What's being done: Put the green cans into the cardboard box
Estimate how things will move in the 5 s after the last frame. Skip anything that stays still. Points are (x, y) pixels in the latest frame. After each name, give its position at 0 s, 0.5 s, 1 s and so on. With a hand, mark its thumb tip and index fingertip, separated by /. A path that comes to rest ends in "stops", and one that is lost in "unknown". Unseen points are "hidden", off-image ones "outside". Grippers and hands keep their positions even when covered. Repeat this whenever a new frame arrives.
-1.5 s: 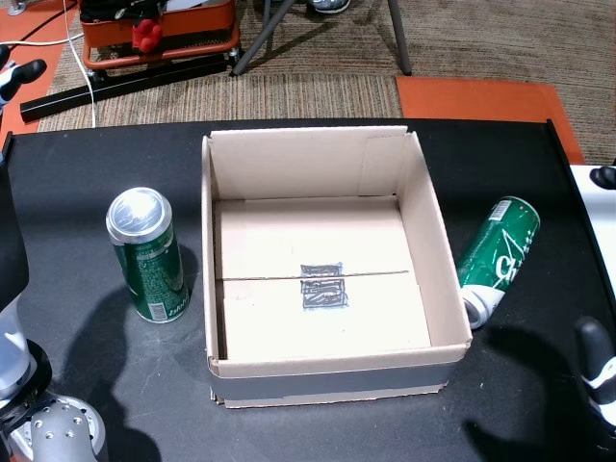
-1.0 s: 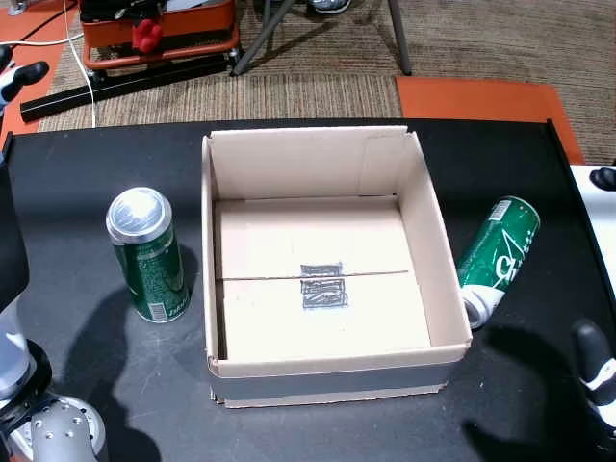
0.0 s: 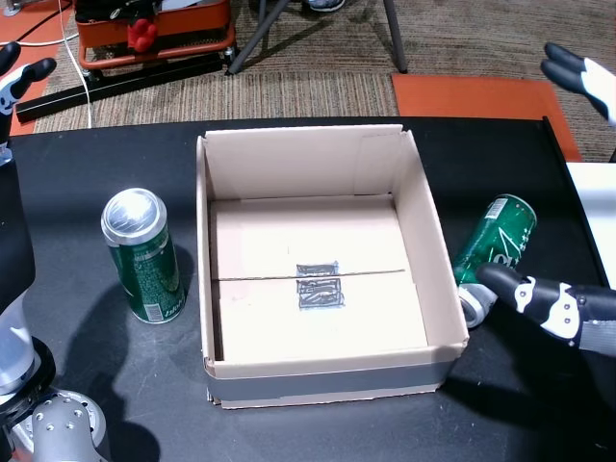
right robot hand: (479, 272)/(547, 47) (508, 270)/(543, 73) (537, 268)/(538, 98) (565, 274)/(539, 134) (572, 281)/(545, 170) (556, 261)/(530, 152) (532, 297)/(500, 198) (530, 340)/(490, 246) (550, 321)/(500, 236) (564, 311)/(512, 220) (563, 301)/(505, 203)

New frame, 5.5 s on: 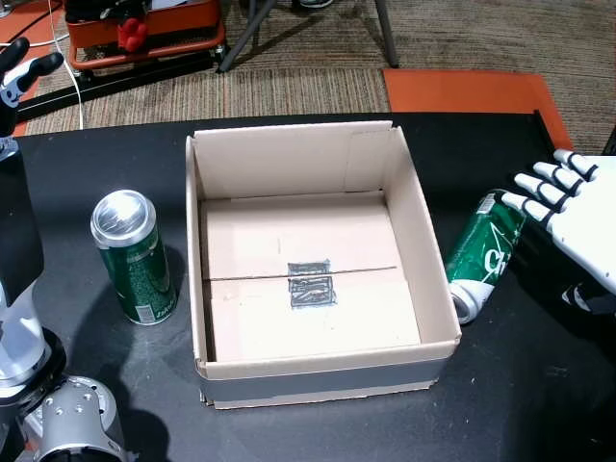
green soda can: (485, 256) (489, 258) (492, 261) (505, 269) (515, 276) (514, 277) (516, 276) (514, 279) (514, 273) (527, 252) (554, 208)
green soda can: (136, 258) (138, 258) (141, 258) (134, 258) (128, 259) (123, 261) (125, 261) (130, 261) (131, 261) (136, 259) (148, 255)
right robot hand: (556, 298)/(496, 197) (529, 289)/(466, 199) (526, 309)/(451, 230) (525, 314)/(461, 249) (524, 318)/(467, 265) (520, 318)/(467, 264) (517, 316)/(475, 259) (517, 309)/(475, 256) (515, 306)/(477, 249) (531, 285)/(495, 226) (559, 243)/(527, 178)

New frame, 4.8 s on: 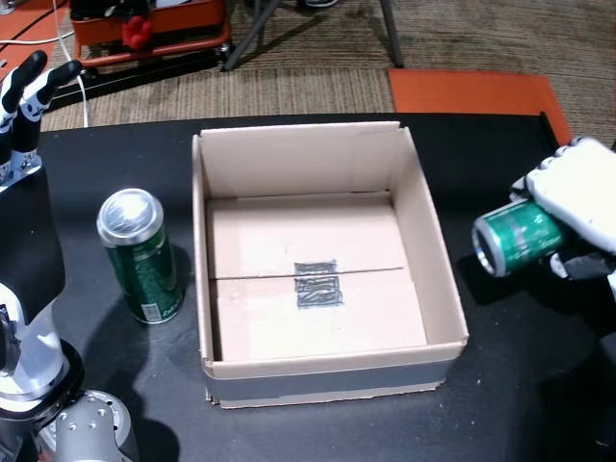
green soda can: (542, 227) (572, 179) (520, 110) (469, 41) (422, 16) (381, 56) (340, 96) (309, 181) (275, 214) (278, 216) (290, 213)
green soda can: (141, 257) (158, 253) (150, 255) (142, 258) (138, 259) (139, 259) (140, 259) (141, 259) (150, 255) stops
left robot hand: (0, 289)/(0, 34) (0, 289)/(0, 34) (0, 285)/(0, 30) (0, 281)/(0, 26) (0, 279)/(0, 23) (0, 279)/(0, 21) (0, 279)/(0, 20) (0, 275)/(0, 15) (0, 270)/(0, 11) stops
right robot hand: (549, 260)/(513, 197) (576, 218)/(549, 148) (527, 141)/(500, 91) (478, 65)/(452, 34) (431, 38)/(403, 11) (387, 85)/(353, 39) (343, 132)/(303, 68) (321, 214)/(273, 152) (288, 244)/(237, 183) (302, 257)/(239, 183) (328, 270)/(251, 179)

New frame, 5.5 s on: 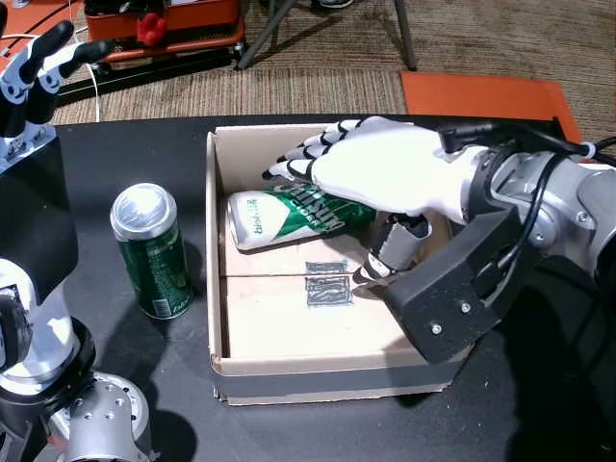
green soda can: (303, 211) (305, 211) (305, 211) (299, 211) (294, 211) (306, 210) (316, 210) (315, 210) (317, 210) (324, 211) (327, 211)
green soda can: (153, 252) (154, 252) (154, 252) (149, 252) (144, 252) (157, 249) (167, 246) (167, 245) (170, 245) (177, 245) (180, 244)
left robot hand: (0, 269)/(0, 10) (0, 269)/(0, 10) (0, 274)/(0, 14) (0, 277)/(0, 19) (0, 279)/(0, 23) (0, 273)/(0, 21) (5, 241)/(3, 18) (99, 209)/(75, 9) (197, 186)/(151, 5) (212, 177)/(152, 17) (222, 171)/(156, 35)
right robot hand: (354, 282)/(264, 175) (352, 281)/(262, 174) (282, 108)/(308, 108) outside outside outside outside outside outside outside outside

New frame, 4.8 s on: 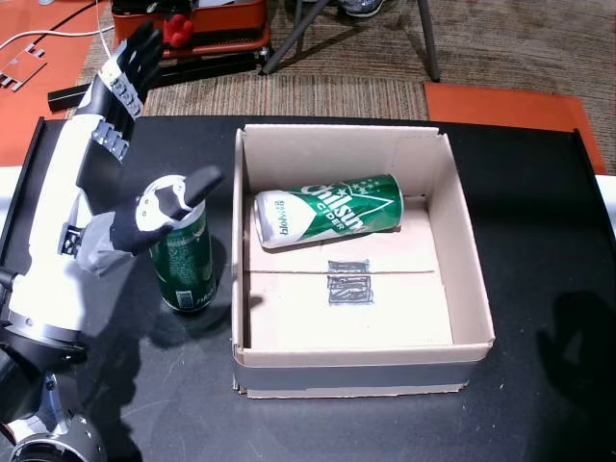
green soda can: (328, 211) (325, 211) (323, 211) (325, 211) (325, 211) (318, 210) (312, 210) (312, 210) (312, 210) (316, 210) (318, 210)
green soda can: (181, 244) (178, 244) (176, 244) (177, 245) (176, 245) (172, 246) (167, 246) (167, 246) (167, 246) (173, 245) (174, 245)
left robot hand: (220, 173)/(151, 23) (224, 167)/(163, 52) (225, 165)/(163, 58) (231, 164)/(166, 59) (237, 168)/(169, 64) (236, 177)/(167, 77) (228, 182)/(160, 89) (217, 180)/(157, 97) (213, 180)/(156, 100) (216, 181)/(164, 105) (223, 194)/(175, 120)

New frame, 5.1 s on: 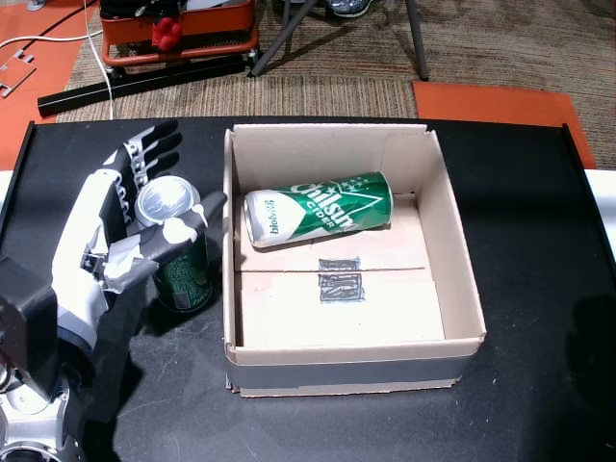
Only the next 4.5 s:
green soda can: (174, 245) (172, 245) (169, 245) (168, 245) (168, 245) (166, 246) (164, 246) (154, 250) (140, 256) (141, 255)
left robot hand: (224, 196)/(177, 123) (227, 213)/(182, 140) (229, 230)/(188, 157) (210, 227)/(175, 165) (209, 238)/(178, 175) (207, 237)/(175, 183) (205, 237)/(172, 190) (200, 234)/(172, 199) (194, 230)/(174, 207) (196, 230)/(171, 193)

